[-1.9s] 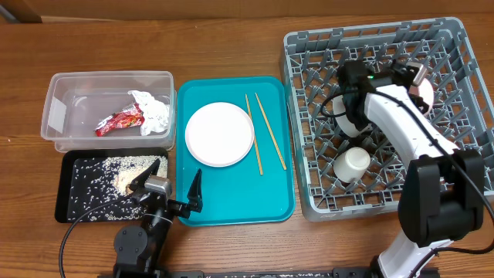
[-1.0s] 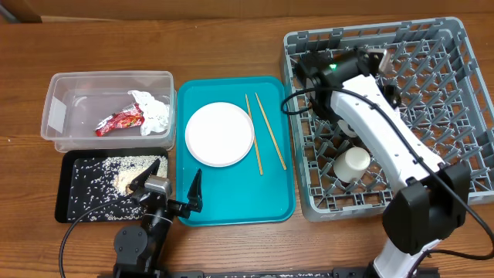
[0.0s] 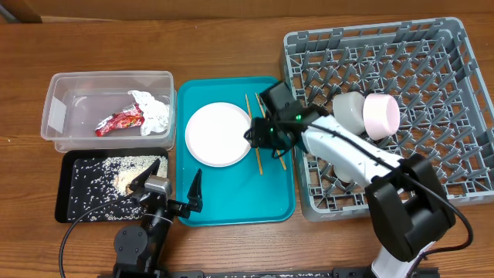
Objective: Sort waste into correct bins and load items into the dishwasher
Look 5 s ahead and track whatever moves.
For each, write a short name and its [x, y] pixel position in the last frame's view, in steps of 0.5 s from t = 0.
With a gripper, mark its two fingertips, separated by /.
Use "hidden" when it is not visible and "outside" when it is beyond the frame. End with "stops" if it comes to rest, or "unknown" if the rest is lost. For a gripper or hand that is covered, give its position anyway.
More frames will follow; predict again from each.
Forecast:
pale pink plate: [219, 134] [219, 134] [210, 119] [214, 117] [214, 117] [212, 115] [212, 120] [235, 114] [314, 50] [319, 51] [325, 52]
robot's right gripper: [249, 138]/[262, 140] [238, 153]/[249, 157] [233, 154]/[239, 157] [230, 157]/[243, 163] [229, 137]/[242, 143] [226, 137]/[235, 143] [237, 142]/[237, 142] [257, 127]/[257, 127] [380, 69]/[381, 69] [377, 70]/[377, 70] [360, 62]/[360, 62]

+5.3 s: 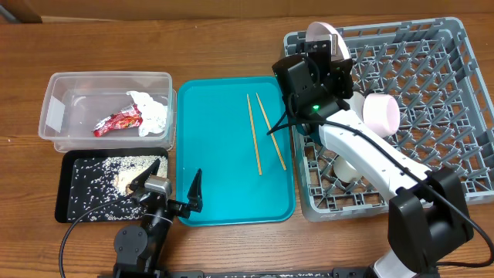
pale pink plate: [328, 53] [329, 69] stops
wooden chopstick: [254, 134] [254, 134] [254, 134] [254, 134] [253, 135] [250, 136] [254, 99] [272, 97] [293, 106] [310, 113] [310, 113]
robot's right gripper: [350, 65]/[350, 65] [338, 67]/[359, 67] [340, 73]/[375, 75] [293, 131]/[321, 122] [239, 135]/[262, 129] [247, 142]/[253, 141] [254, 121]/[254, 121] [304, 88]/[304, 88] [297, 106]/[310, 103] [261, 124]/[278, 118] [263, 134]/[279, 128]

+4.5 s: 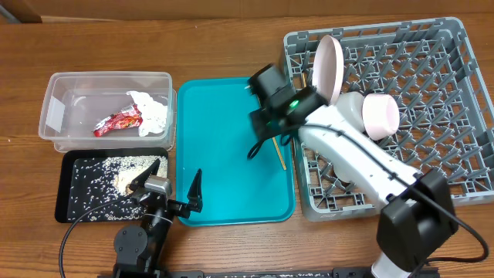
wooden chopstick: [270, 131] [268, 133] [267, 138] [287, 92] [305, 99] [310, 114] stops
robot's right gripper: [256, 126]/[273, 120] [264, 135]/[280, 129] [269, 144]/[270, 143] [280, 100]/[280, 100] [305, 108]/[305, 108] [294, 108]/[317, 103] [311, 142]/[353, 129] [350, 144]/[400, 132] [382, 146]/[434, 144] [365, 165]/[407, 164] [359, 153]/[399, 151]

